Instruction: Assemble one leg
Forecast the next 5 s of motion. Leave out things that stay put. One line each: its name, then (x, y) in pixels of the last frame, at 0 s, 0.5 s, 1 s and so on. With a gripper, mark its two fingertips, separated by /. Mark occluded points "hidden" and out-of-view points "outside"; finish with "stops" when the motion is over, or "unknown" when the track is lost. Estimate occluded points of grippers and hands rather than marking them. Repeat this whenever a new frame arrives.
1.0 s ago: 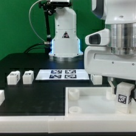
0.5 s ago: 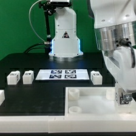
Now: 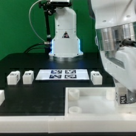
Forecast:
white table leg with tags: (124, 98) (124, 98) (124, 98) (123, 98) (123, 98) (123, 98) (123, 98) (123, 98) (122, 97) (113, 97) (114, 97)
white square tabletop: (102, 102) (102, 102) (102, 102) (102, 102) (102, 102) (102, 102) (102, 102) (101, 102) (99, 101) (90, 99) (91, 101)
robot gripper: (117, 92)/(132, 102) (110, 96)/(135, 99) (114, 98)/(133, 95) (114, 97)/(131, 98) (116, 94)/(128, 101) (114, 94)/(131, 103) (111, 94)/(134, 102) (108, 96)/(135, 97) (113, 96)/(131, 98) (103, 94)/(121, 99) (103, 94)/(123, 100)

